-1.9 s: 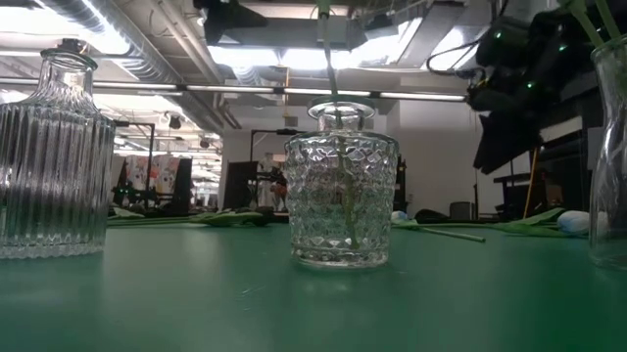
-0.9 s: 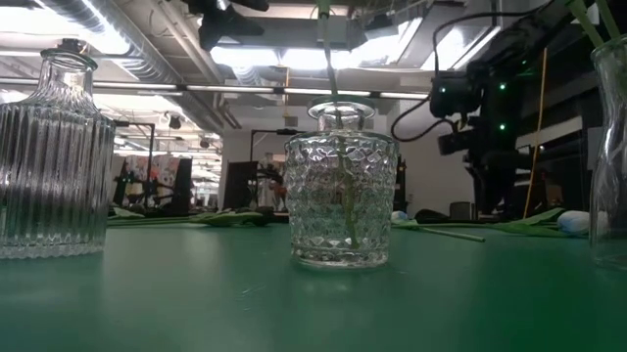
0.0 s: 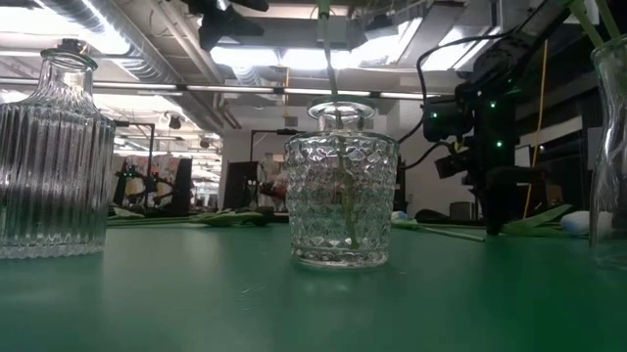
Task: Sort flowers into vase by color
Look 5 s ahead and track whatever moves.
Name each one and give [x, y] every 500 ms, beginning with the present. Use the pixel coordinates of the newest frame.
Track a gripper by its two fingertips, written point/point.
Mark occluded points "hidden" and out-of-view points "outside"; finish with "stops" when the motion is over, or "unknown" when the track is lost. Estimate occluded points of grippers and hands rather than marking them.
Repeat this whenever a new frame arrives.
blue tulip with leaves: [537, 225] [515, 133] [477, 51] [448, 6] hidden hidden hidden hidden hidden [317, 5] [322, 39]
robot's left gripper: [263, 31]/[266, 10] [263, 31]/[266, 9] [259, 20]/outside [256, 16]/outside [252, 21]/outside [249, 21]/outside [249, 19]/outside [249, 20]/outside [246, 28]/[250, 6] stops
robot's right gripper: [489, 232]/[488, 232] [474, 153]/[474, 153] [446, 32]/[446, 32] outside outside outside outside outside outside outside outside

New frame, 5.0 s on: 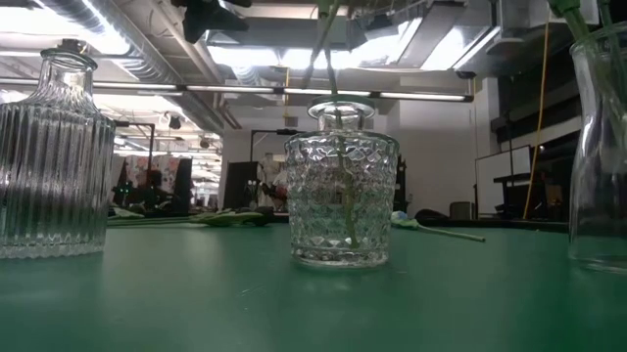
blue tulip with leaves: [322, 39] [335, 42] [344, 46] [346, 50] [353, 55] [357, 59] [351, 64] [357, 70] [352, 69] [347, 69] [339, 68]
diamond-textured glass vase: [341, 188] [341, 188] [341, 188] [341, 188] [341, 188] [341, 188] [342, 187] [348, 182] [350, 180] stops

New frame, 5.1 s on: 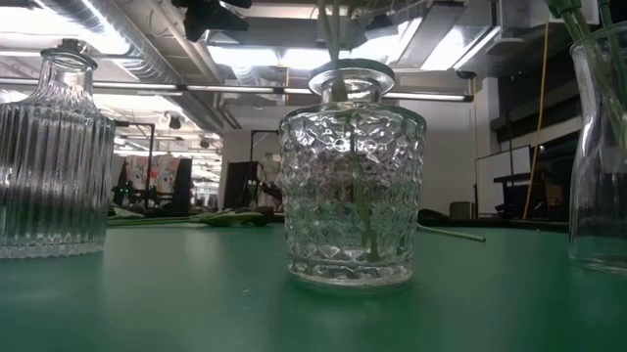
blue tulip with leaves: [337, 68] [339, 93] [343, 115] stops
robot's left gripper: [248, 26]/[249, 6] [248, 26]/[249, 7] [248, 28]/[249, 9] outside [261, 4]/outside [254, 21]/outside [253, 24]/[258, 2] [248, 35]/[254, 14] [243, 43]/[250, 24] [239, 48]/[246, 30] [236, 53]/[242, 36]
robot's right gripper: outside outside outside outside outside outside outside/[448, 0] [460, 134]/[470, 136] [432, 185]/[444, 180] [412, 204]/[426, 202] [410, 227]/[421, 225]

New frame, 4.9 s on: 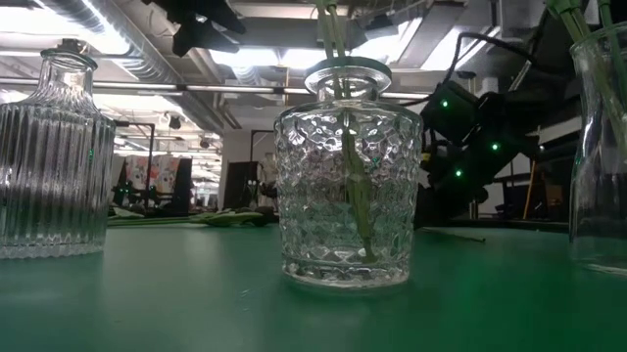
blue tulip with leaves: [419, 227] [417, 217] [416, 102] hidden hidden hidden hidden hidden hidden hidden hidden
robot's right gripper: [405, 223]/[419, 220] [409, 224]/[411, 224] [405, 103]/[405, 103] outside outside outside outside outside outside outside outside

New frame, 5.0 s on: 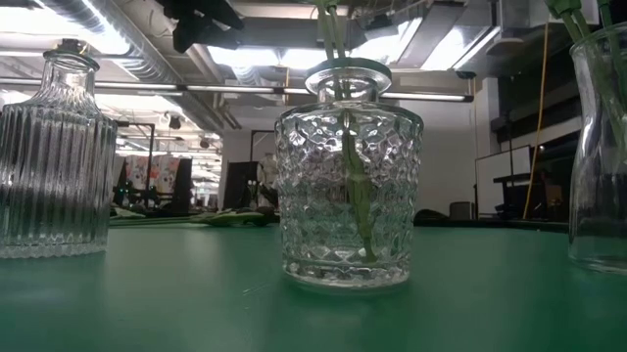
robot's left gripper: [237, 46]/[241, 28] [236, 46]/[241, 28] [236, 46]/[241, 28] [236, 46]/[241, 28] [228, 56]/[232, 38] [228, 55]/[233, 37] [231, 44]/[234, 22] outside outside outside outside

